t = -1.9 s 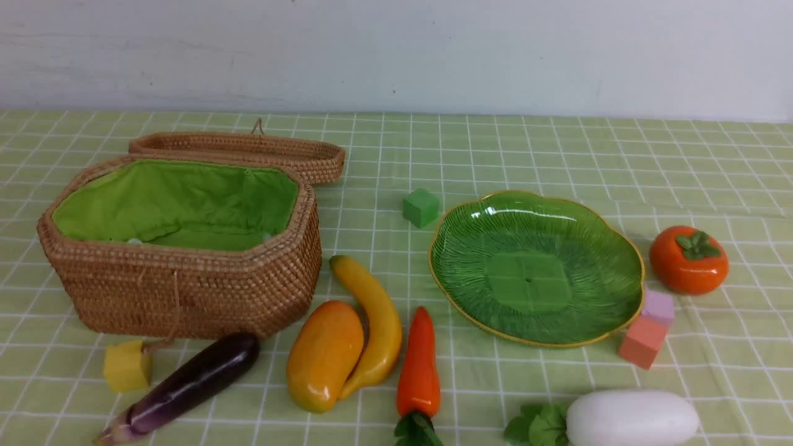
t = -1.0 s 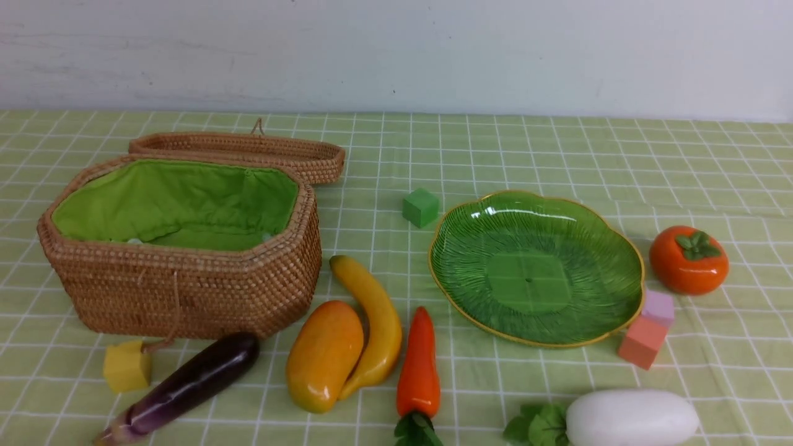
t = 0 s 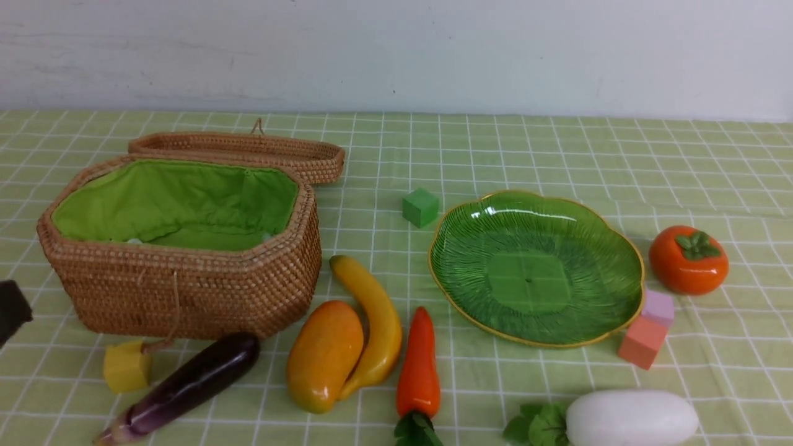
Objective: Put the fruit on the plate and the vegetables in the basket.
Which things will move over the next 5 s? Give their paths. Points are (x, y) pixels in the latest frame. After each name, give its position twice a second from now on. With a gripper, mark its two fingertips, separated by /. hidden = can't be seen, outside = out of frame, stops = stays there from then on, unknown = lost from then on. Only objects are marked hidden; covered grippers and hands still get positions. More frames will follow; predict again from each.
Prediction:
purple eggplant: (187, 385) (187, 385) (187, 385) (187, 385) (187, 385) (182, 386) (183, 387) (194, 360) (162, 198) (175, 196) hidden
robot's left gripper: (15, 303)/(15, 303) (111, 334)/(111, 334) (137, 364)/(146, 368) (159, 395)/(203, 431) (167, 370)/(205, 408) (166, 385)/(196, 416) (163, 401)/(190, 429) (165, 367)/(195, 403) (137, 142)/(167, 179) (125, 130)/(152, 174) (107, 141)/(161, 176)

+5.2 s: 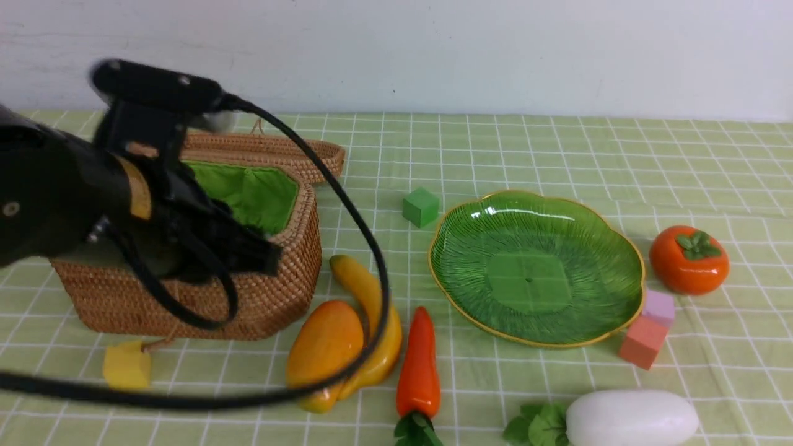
orange mango: (325, 354) (324, 351) (323, 348) (323, 345) (330, 340) (337, 334) (526, 229) (556, 240) (555, 261) (566, 272) (557, 266)
robot's left gripper: (221, 253)/(233, 256) (307, 390)/(337, 402) (303, 360)/(366, 376) (300, 355)/(357, 375) (300, 358)/(349, 378) (307, 346)/(362, 374) (507, 233)/(557, 270) (537, 246)/(578, 278) (499, 211)/(559, 245) (429, 172)/(438, 175) (405, 233)/(405, 233)

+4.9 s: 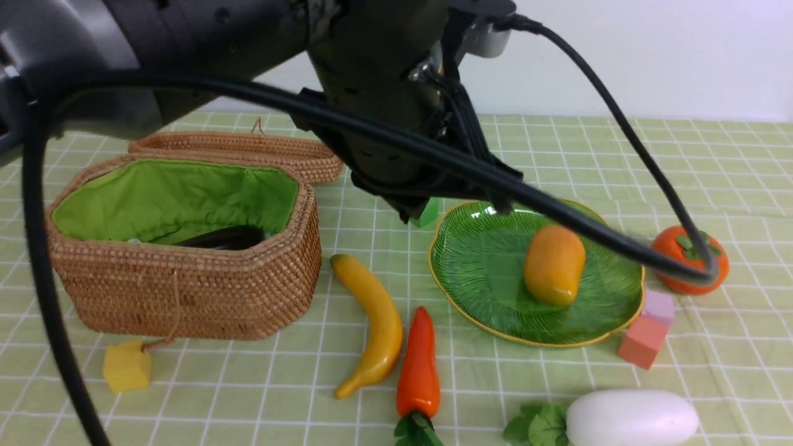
orange mango: (554, 265) (567, 270) (565, 269) (563, 269) (561, 269) (562, 269) (564, 269) (566, 269) stops
yellow banana: (374, 326) (374, 326) (374, 326) (373, 325) (388, 303) (489, 233) (521, 221) (507, 249) (499, 265) stops
robot's left gripper: (420, 201)/(420, 201) (386, 348)/(386, 348) (376, 358)/(411, 380) (369, 360)/(401, 386) (366, 342)/(390, 359) (464, 245)/(478, 272) (505, 275)/(513, 301) (506, 248)/(531, 304) (464, 121)/(464, 121) (227, 212)/(227, 212) (91, 390)/(91, 390)
robot's right gripper: outside outside outside outside outside outside outside outside outside outside (651, 341)/(658, 341)

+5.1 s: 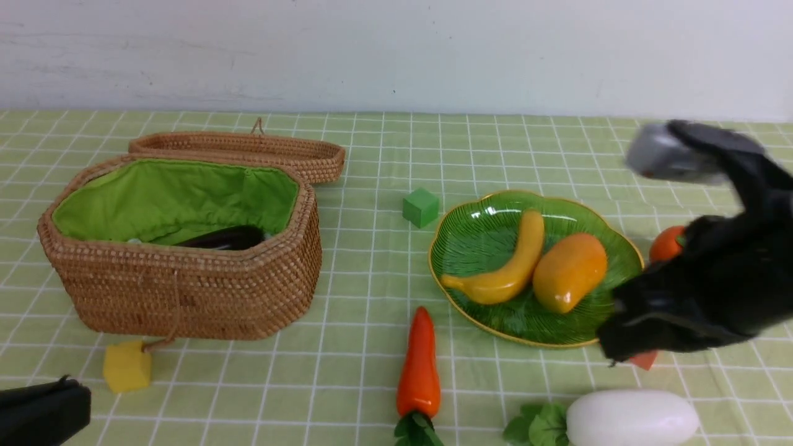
orange carrot with leaves: (419, 375) (419, 379) (419, 383) (300, 249) (182, 138) (187, 234) stops
white radish with leaves: (613, 420) (613, 420) (613, 420) (613, 420) (613, 420) (613, 420) (613, 420) (614, 419) (613, 419) (556, 375) (313, 151)
robot's left gripper: (77, 405)/(77, 405) (65, 379)/(65, 379) (61, 377)/(61, 377) outside outside outside (27, 407)/(27, 407) outside outside outside outside
robot's right gripper: (598, 344)/(604, 343) (408, 369)/(456, 360) (397, 404)/(437, 396) (260, 242)/(300, 227) (167, 156)/(201, 131) (208, 196)/(251, 162) (400, 203)/(401, 202) (642, 443)/(655, 391) outside/(620, 402) outside/(618, 433) (261, 160)/(299, 112)

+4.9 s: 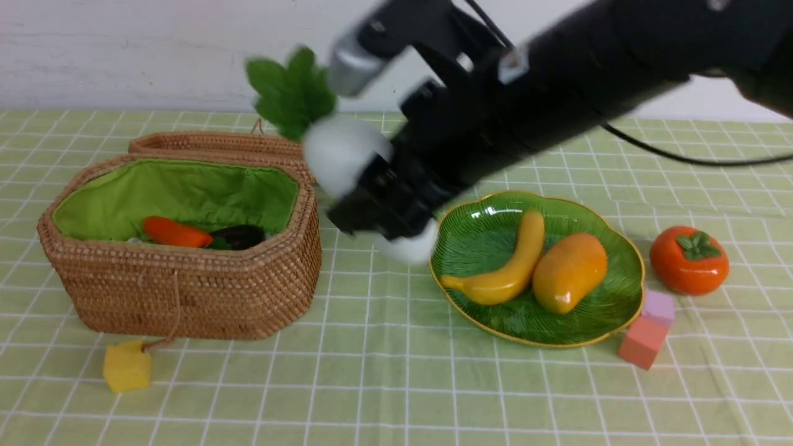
orange carrot with leaves: (187, 234) (187, 234) (155, 240) (151, 242) (147, 243) stops
white radish with leaves: (349, 164) (170, 102) (207, 221) stops
red-orange persimmon: (689, 260) hidden (689, 260) (689, 260) (689, 260) (675, 250) (675, 251) (649, 250) (564, 243) (501, 230) (509, 218)
robot's left gripper: outside outside outside (18, 404)/(19, 405) (56, 407)/(57, 410) (89, 403)/(90, 406) (88, 397)/(89, 399) (86, 391)/(88, 394) (49, 401)/(51, 403) (48, 402)/(50, 404) outside
robot's right gripper: (325, 213)/(362, 167) (161, 141)/(198, 101) (222, 165)/(257, 118) (573, 104)/(574, 104) (717, 229)/(777, 251) (667, 237)/(708, 265) (659, 238)/(692, 264) (682, 190)/(719, 213) (496, 185)/(535, 190) (493, 207)/(542, 212) (673, 187)/(680, 187)

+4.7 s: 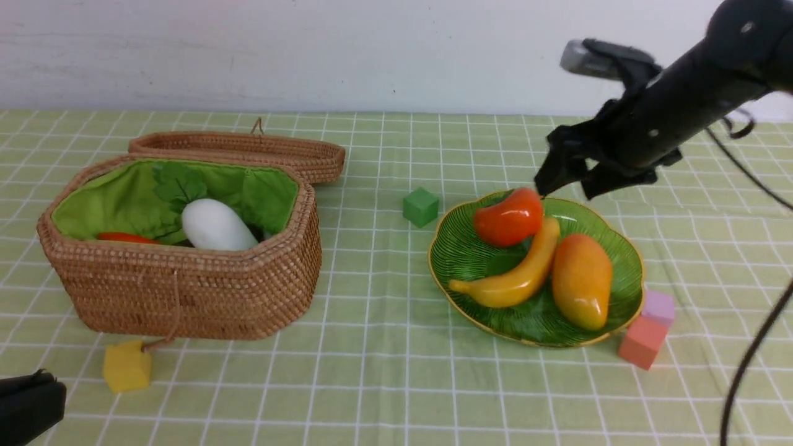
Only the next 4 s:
robot's left gripper: (48, 400)/(49, 401) outside outside outside outside outside outside outside outside
robot's right gripper: (539, 185)/(581, 190) (745, 265)/(745, 265) outside outside outside stops

